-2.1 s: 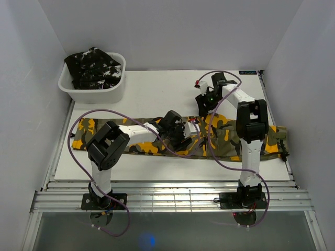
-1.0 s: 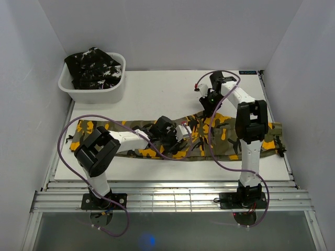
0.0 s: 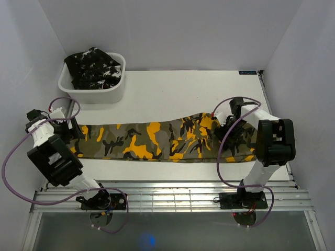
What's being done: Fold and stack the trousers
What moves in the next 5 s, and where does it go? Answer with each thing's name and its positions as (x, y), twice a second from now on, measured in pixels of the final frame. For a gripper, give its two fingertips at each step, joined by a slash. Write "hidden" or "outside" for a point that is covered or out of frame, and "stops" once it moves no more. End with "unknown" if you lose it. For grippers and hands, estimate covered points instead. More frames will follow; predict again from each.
orange camouflage trousers: (172, 141) (174, 140) (174, 140) (162, 136) (159, 134) (176, 135) (178, 136) stops
robot's left gripper: (71, 141)/(85, 136) (72, 147)/(83, 143) (84, 145)/(89, 142) (77, 133)/(77, 133) (88, 114)/(88, 114) (145, 123)/(145, 123) (161, 132)/(161, 132) (158, 132)/(158, 132) (161, 136)/(161, 136) (164, 137)/(172, 137) (139, 120)/(148, 118)
robot's right gripper: (226, 149)/(234, 140) (237, 146)/(247, 137) (236, 145)/(246, 137) (226, 145)/(235, 137) (203, 132)/(212, 123) (230, 137)/(242, 132) (233, 140)/(244, 135) (233, 142)/(244, 136) (232, 142)/(243, 137) (232, 143)/(243, 138) (213, 130)/(221, 124)

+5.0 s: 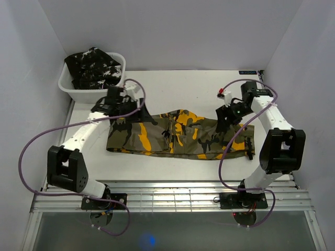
orange camouflage trousers: (178, 135) (178, 135) (178, 135) (178, 135) (178, 135) (178, 136) (161, 131) (154, 127) (164, 129) (170, 130) (177, 130)
robot's left gripper: (144, 121)/(153, 120) (120, 131)/(123, 128) (120, 144)/(122, 142) (112, 143)/(116, 137) (101, 133)/(107, 128) (113, 138)/(114, 137) (97, 119)/(97, 119) (123, 110)/(123, 110) (154, 107)/(154, 107) (181, 112)/(181, 112) (204, 123)/(204, 123)
robot's right gripper: (216, 131)/(224, 125) (164, 107)/(168, 103) (151, 126)/(151, 125) (159, 124)/(160, 123) (162, 132)/(163, 130) (165, 144)/(166, 143) (160, 133)/(164, 129) (220, 121)/(228, 122) (215, 134)/(220, 136) (215, 137)/(215, 137) (214, 138)/(214, 138)

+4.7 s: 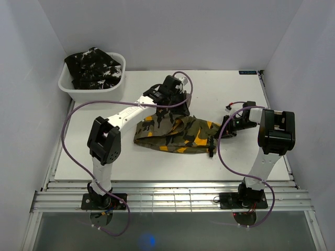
orange camouflage trousers: (174, 131) (180, 129) (181, 129) (181, 129) (182, 129) (182, 129) (180, 129) (181, 130) (181, 131) (182, 132) (183, 133)
robot's left gripper: (189, 114)/(189, 114) (210, 128)/(210, 128) (212, 133)/(212, 133) (213, 136)/(214, 136) (204, 135)/(214, 137) (163, 108)/(166, 108) (157, 146)/(159, 143) (156, 132)/(158, 131) (162, 110)/(165, 107) (161, 113)/(164, 111) (148, 101)/(156, 102)
robot's right gripper: (214, 137)/(214, 137) (213, 138)/(213, 138) (213, 139)/(213, 139) (213, 139)/(213, 139) (218, 135)/(219, 135) (208, 110)/(213, 109) (199, 144)/(203, 146) (201, 130)/(205, 129) (167, 138)/(170, 133) (166, 147)/(168, 144) (183, 121)/(188, 111)

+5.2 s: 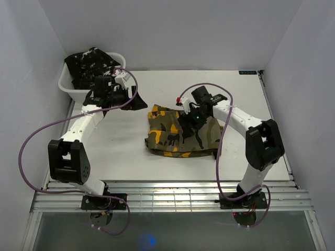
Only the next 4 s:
orange camouflage trousers: (183, 133) (200, 125) (214, 121) (216, 114) (221, 97) (230, 84) (226, 83) stops
robot's left gripper: (138, 105)/(148, 106) (130, 109)/(141, 109) (128, 107)/(139, 108) (128, 112)/(139, 112) (124, 114)/(136, 114) (124, 117)/(136, 116) (123, 117)/(136, 115) (106, 99)/(117, 96) (101, 119)/(113, 118)
robot's right gripper: (184, 137)/(192, 128) (202, 133)/(210, 126) (211, 117)/(222, 112) (213, 132)/(226, 131) (223, 104)/(234, 105) (227, 93)/(238, 94) (220, 92)/(231, 93) (219, 81)/(233, 81) (220, 121)/(234, 116)

